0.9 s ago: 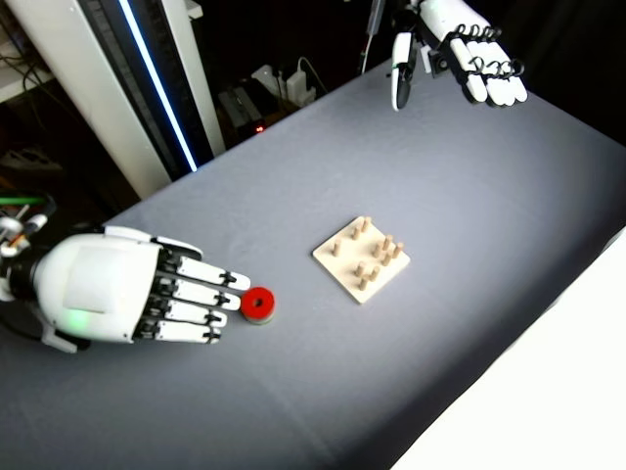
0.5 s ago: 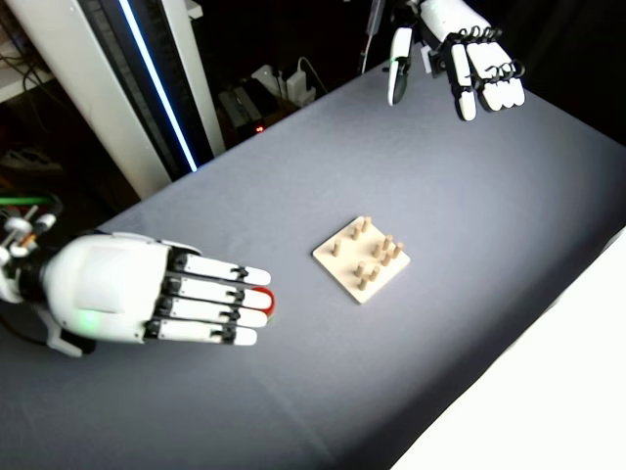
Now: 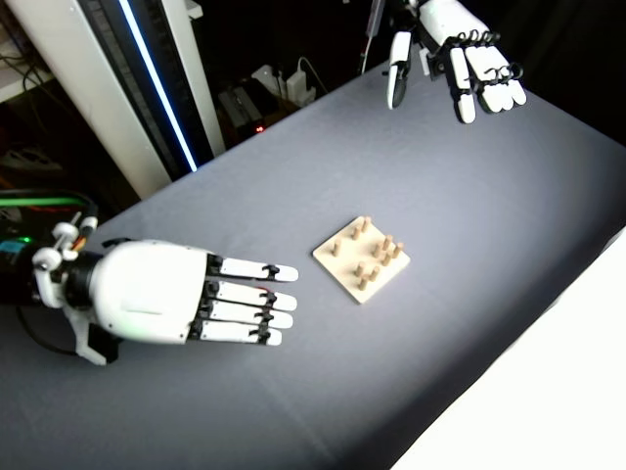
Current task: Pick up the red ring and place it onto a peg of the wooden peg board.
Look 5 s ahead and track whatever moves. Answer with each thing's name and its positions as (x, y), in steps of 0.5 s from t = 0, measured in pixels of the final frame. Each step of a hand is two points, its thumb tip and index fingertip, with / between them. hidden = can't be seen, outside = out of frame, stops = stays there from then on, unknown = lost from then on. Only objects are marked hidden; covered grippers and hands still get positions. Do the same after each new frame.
red ring: (257, 305) hidden hidden hidden hidden hidden hidden hidden hidden hidden (353, 262)
left robot hand: (215, 269)/(296, 275) (238, 296)/(303, 299) (246, 301)/(291, 309) (255, 290)/(296, 296) (264, 280)/(301, 282) (307, 241)/(337, 234) (330, 230)/(356, 223) (329, 241)/(352, 234) (332, 242)/(355, 234) (335, 244)/(357, 236) (339, 245)/(379, 228)
right robot hand: (392, 108)/(468, 122) (393, 108)/(468, 123) (390, 108)/(464, 124) (391, 108)/(465, 123) (391, 108)/(467, 121) (403, 106)/(481, 107) (409, 108)/(497, 97) (411, 107)/(497, 96) (410, 107)/(495, 97) (408, 109)/(492, 100) (406, 109)/(490, 102)

